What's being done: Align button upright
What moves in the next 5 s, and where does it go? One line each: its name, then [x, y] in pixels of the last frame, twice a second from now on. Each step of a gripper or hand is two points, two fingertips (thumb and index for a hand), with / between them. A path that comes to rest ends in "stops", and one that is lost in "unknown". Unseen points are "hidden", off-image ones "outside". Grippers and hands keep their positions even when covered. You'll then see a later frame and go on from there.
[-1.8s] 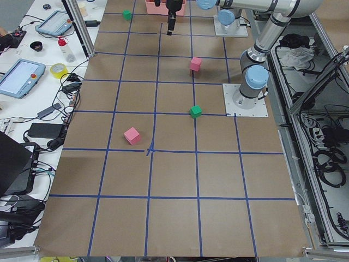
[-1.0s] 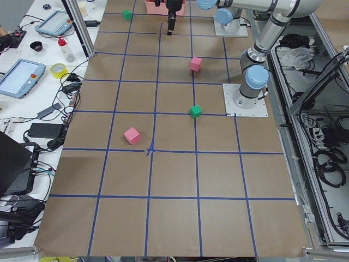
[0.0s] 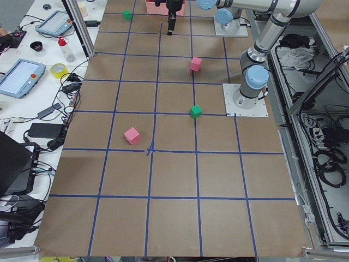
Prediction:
yellow-capped black push button: hidden hidden hidden hidden hidden hidden hidden [143, 43] [143, 52] [144, 55] [145, 56]
left gripper: outside outside outside outside outside outside outside [143, 46]/[143, 44] [143, 55]/[143, 53] [145, 54]/[145, 51] [147, 49]/[148, 46]

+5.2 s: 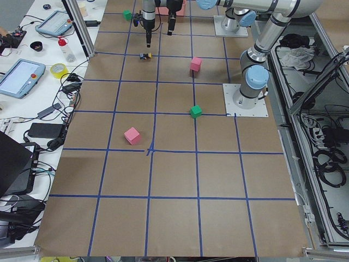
right gripper: [169, 35]/[171, 31] [169, 35]/[171, 31] [169, 36]/[171, 31] [166, 39]/[168, 35] [161, 45]/[163, 41] [156, 50]/[158, 46] [152, 55]/[154, 51] [149, 58]/[150, 54] [147, 59]/[148, 54] [146, 58]/[146, 55] [145, 57]/[145, 54]
human hand on the left: [8, 34]/[6, 37] [8, 34]/[6, 36] [8, 34]/[5, 36] [9, 34]/[5, 36] [10, 33]/[5, 36] [11, 33]/[5, 35] [11, 33]/[5, 35] [14, 25]/[7, 32] [6, 19]/[8, 27] [10, 27]/[7, 31] [12, 32]/[5, 35]

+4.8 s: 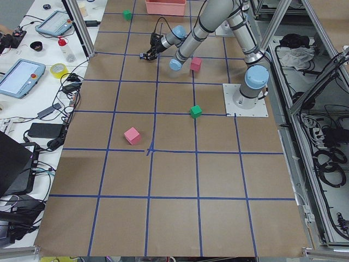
yellow-capped black push button: [145, 56] [145, 53] [145, 49] [151, 45] hidden hidden hidden hidden hidden hidden [158, 51]
right gripper: [145, 58]/[145, 55] [144, 54]/[144, 52] [145, 51]/[144, 48] [152, 47]/[150, 45] [156, 45]/[153, 43] [158, 43]/[155, 43] [159, 44]/[156, 43] [160, 48]/[156, 48] [160, 51]/[155, 50] [159, 50]/[153, 49] [159, 50]/[151, 48]

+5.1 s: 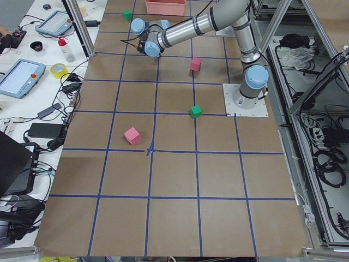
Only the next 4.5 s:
right gripper: [159, 50]/[151, 48] [158, 46]/[154, 43] [157, 42]/[156, 38] [160, 39]/[161, 35] [165, 38]/[167, 34] [170, 37]/[172, 33] [165, 36]/[167, 32] [160, 35]/[162, 31] [160, 31]/[162, 27] [160, 32]/[162, 27]

